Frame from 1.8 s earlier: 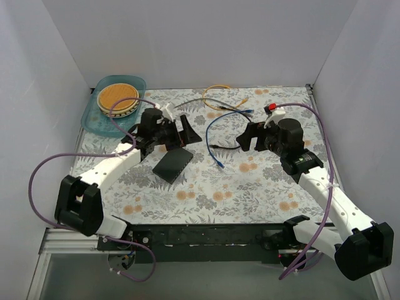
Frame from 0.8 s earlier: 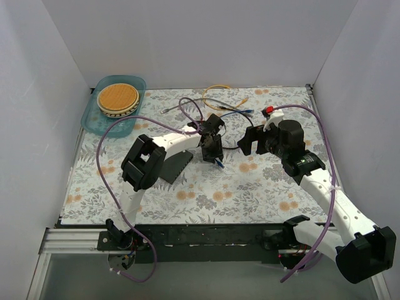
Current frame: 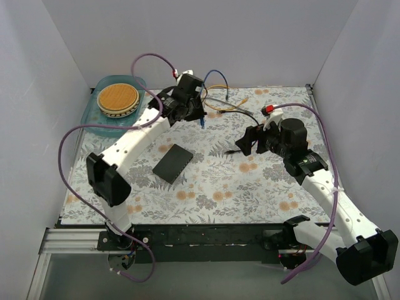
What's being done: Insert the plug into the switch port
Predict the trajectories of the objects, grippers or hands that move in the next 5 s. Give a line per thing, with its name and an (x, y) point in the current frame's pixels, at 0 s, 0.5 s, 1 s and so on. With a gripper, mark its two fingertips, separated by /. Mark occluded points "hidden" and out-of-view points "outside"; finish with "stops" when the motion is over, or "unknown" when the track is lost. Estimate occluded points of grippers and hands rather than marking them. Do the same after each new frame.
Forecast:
blue network cable: (211, 88) (227, 107) (238, 103) (241, 103) (243, 104) (251, 105) (256, 105) (256, 105) (227, 102) (242, 112) (250, 120)
robot's left gripper: (201, 115)/(202, 115) (206, 136)/(207, 136) (213, 135)/(214, 136) (215, 139)/(216, 139) (208, 134)/(222, 140) (205, 134)/(223, 141) (214, 141)/(224, 145) (221, 142)/(223, 142) (194, 134)/(196, 134) (197, 139)/(198, 139) (204, 147)/(205, 146)
robot's right gripper: (236, 142)/(254, 134) (222, 139)/(232, 128) (215, 133)/(217, 127) (214, 130)/(214, 128) (212, 129)/(212, 129) (229, 117)/(229, 117) (229, 122)/(229, 122) (228, 123)/(228, 123) (221, 140)/(229, 140) (227, 134)/(236, 123) (224, 145)/(227, 123)

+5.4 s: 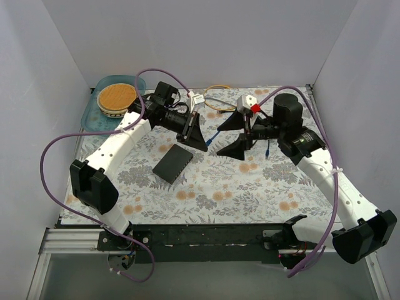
blue network cable: (243, 124) (254, 127) (256, 140) (253, 172) (252, 174) (253, 170) (251, 171) (254, 174) (252, 178) (251, 180) (249, 186)
robot's left gripper: (207, 150)/(208, 149) (209, 152)/(210, 152) (209, 153)/(210, 153) (208, 152)/(209, 152) (210, 144)/(211, 144) (210, 140)/(212, 140) (209, 145)/(210, 145) (211, 149)/(212, 149) (198, 145)/(216, 144) (163, 133)/(185, 126) (151, 152)/(172, 145)
robot's right gripper: (216, 152)/(216, 130) (208, 159)/(209, 139) (210, 156)/(211, 142) (210, 150)/(210, 150) (213, 147)/(213, 147) (211, 150)/(216, 140) (214, 151)/(217, 143) (212, 150)/(215, 145) (215, 146)/(215, 146) (214, 148)/(214, 148) (210, 153)/(210, 153)

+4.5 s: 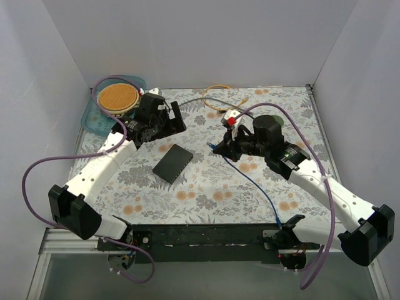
blue network cable: (251, 180) (249, 186) (245, 190) (241, 192) stops
robot's left gripper: (162, 134)/(184, 126) (151, 152)/(172, 145) (152, 159)/(171, 152) (158, 164)/(173, 157) (161, 168)/(175, 160) stops
robot's right gripper: (214, 148)/(214, 148) (209, 154)/(209, 154) (197, 172)/(197, 172) (192, 182)/(192, 182) (193, 186)/(193, 186) (191, 185)/(191, 185) (190, 185)/(190, 185) (190, 185)/(190, 185) (189, 186)/(189, 186) (188, 185)/(188, 185) (185, 187)/(185, 187)

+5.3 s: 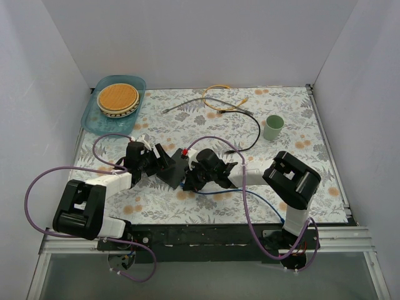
robot's left gripper: (164, 168)/(175, 162) (164, 169)/(175, 164) (167, 170)/(178, 166) (170, 170)/(181, 167) (168, 171)/(181, 166) (166, 175)/(184, 168) (165, 173)/(185, 167) (166, 159)/(187, 153) (181, 139)/(200, 136) (211, 138)/(229, 141) (221, 147)/(237, 153)
robot's right gripper: (184, 186)/(184, 186) (184, 186)/(184, 186) (187, 187)/(187, 187) (189, 188)/(189, 188) (189, 189)/(189, 189) (186, 187)/(188, 184) (183, 189)/(189, 182) (185, 177)/(195, 165) (222, 135)/(237, 128) (239, 136)/(254, 133) (248, 135)/(264, 133)

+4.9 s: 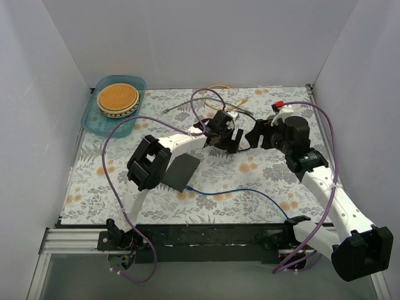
black network cable: (249, 131) (243, 126) (216, 127) (226, 134) (229, 140) (227, 142) (227, 145) (229, 149) (239, 153) stops
robot's left gripper: (220, 145)/(237, 150) (228, 150)/(233, 152) (220, 152)/(221, 153) (229, 147)/(230, 148) (221, 149)/(222, 149) (218, 152)/(219, 152) (217, 154)/(218, 154) (219, 156)/(220, 156) (217, 150)/(220, 153) (196, 131)/(210, 140) (203, 142)/(208, 145)
robot's right gripper: (246, 135)/(262, 133) (250, 136)/(265, 135) (247, 138)/(262, 136) (239, 135)/(251, 126) (221, 157)/(226, 145) (218, 163)/(221, 153) (220, 165)/(224, 149) (218, 163)/(222, 148) (217, 157)/(217, 157) (214, 154)/(214, 154) (210, 148)/(210, 148)

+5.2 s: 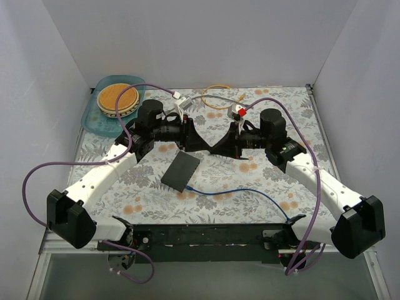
black network cable: (239, 151) (232, 151) (228, 151) (230, 151) (231, 154) (243, 146) (247, 155) (247, 175) (244, 178) (241, 175) (239, 175)
robot's left gripper: (206, 144)/(210, 146) (208, 144)/(209, 145) (210, 143)/(211, 143) (209, 147)/(210, 147) (209, 146)/(210, 146) (196, 139)/(211, 140) (170, 143)/(189, 139) (160, 171)/(178, 164) (163, 176)/(177, 169) (162, 175)/(177, 168) (166, 169)/(179, 164)
robot's right gripper: (210, 150)/(210, 150) (211, 150)/(211, 149) (213, 151)/(218, 139) (211, 154)/(216, 145) (212, 152)/(212, 152) (232, 131)/(232, 131) (230, 146)/(230, 146) (216, 178)/(216, 178) (215, 185)/(215, 185) (208, 182)/(208, 182) (204, 185)/(204, 185)

